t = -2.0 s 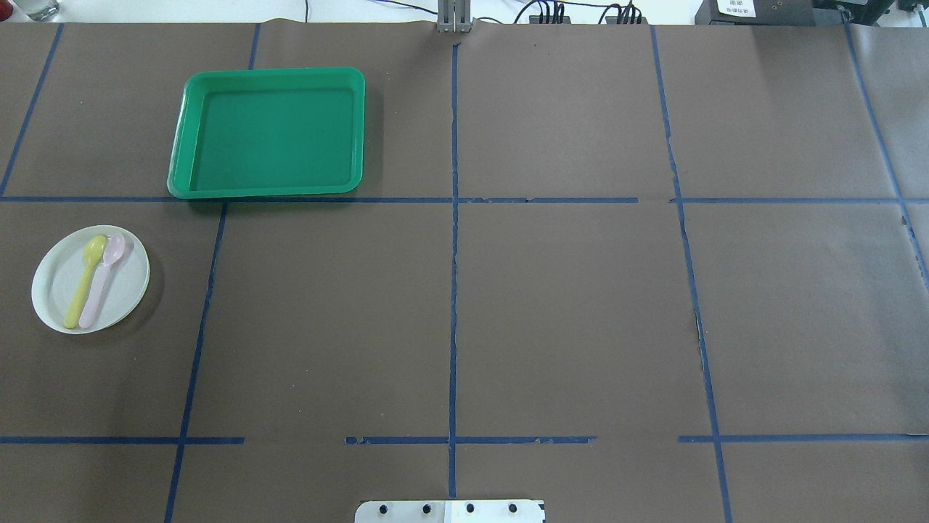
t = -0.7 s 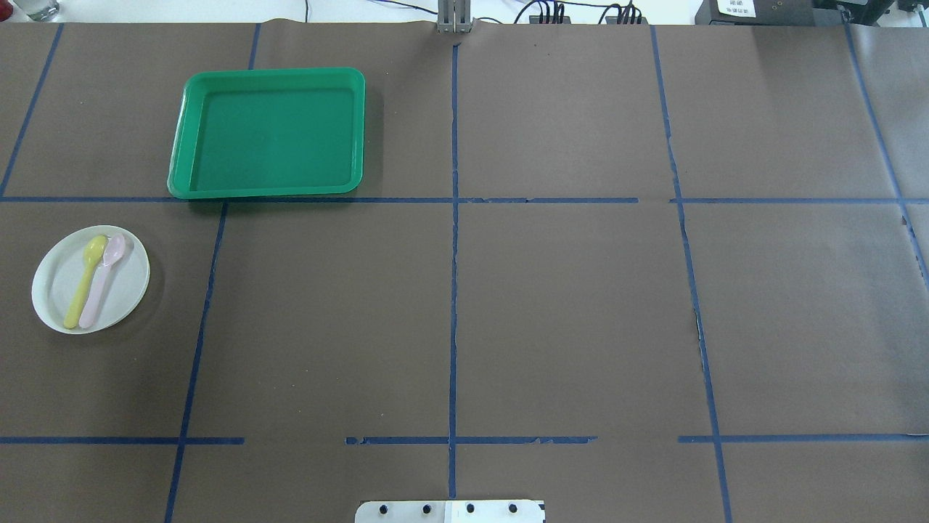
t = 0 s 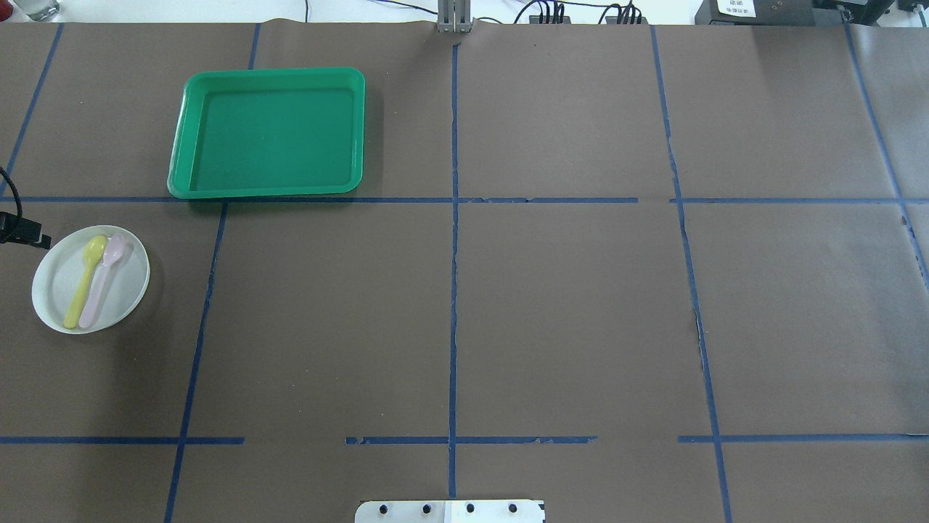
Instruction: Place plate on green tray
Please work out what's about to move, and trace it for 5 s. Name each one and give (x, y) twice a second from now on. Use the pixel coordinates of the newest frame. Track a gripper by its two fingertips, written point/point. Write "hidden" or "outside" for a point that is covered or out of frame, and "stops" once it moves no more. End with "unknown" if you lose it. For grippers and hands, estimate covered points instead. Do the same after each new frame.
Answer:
white plate: (90, 279) (90, 279) (90, 279) (90, 279) (92, 279) (95, 279) (74, 278) (54, 267) (140, 135) (199, 111) (258, 115)
yellow spoon: (86, 279) (86, 279) (86, 279) (86, 279) (87, 279) (92, 277) (70, 276) (49, 267) (136, 138) (195, 114) (252, 119)
pink spoon: (102, 279) (102, 279) (102, 279) (102, 279) (104, 279) (110, 276) (89, 275) (68, 266) (157, 131) (215, 106) (271, 111)
robot's left gripper: outside/(45, 241) (7, 261)/(56, 259) (14, 270)/(62, 269) (24, 272)/(62, 271) (41, 273)/(54, 273) (46, 282)/(47, 282) (4, 277)/(5, 277) (12, 231)/(13, 231) (80, 147)/(82, 146) (150, 129)/(151, 129) (215, 141)/(216, 140)

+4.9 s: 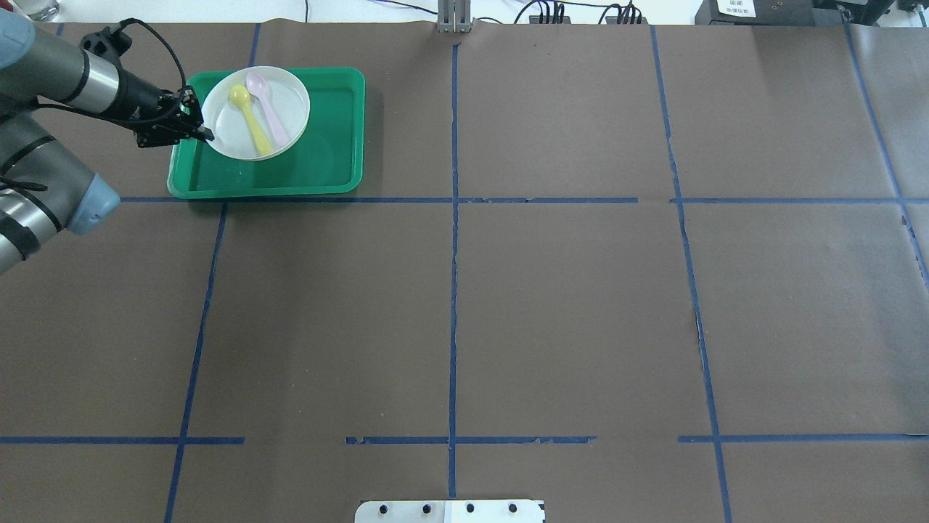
white plate: (255, 113) (270, 120) (280, 127) stops
yellow spoon: (250, 118) (263, 124) (275, 131) stops
pink spoon: (269, 110) (280, 116) (292, 122) stops
robot's left gripper: (204, 138)/(206, 137) (235, 150)/(236, 150) (232, 150)/(235, 148) (210, 143)/(233, 123) (148, 115)/(185, 86) (57, 89)/(104, 79) outside/(6, 95) outside outside outside outside

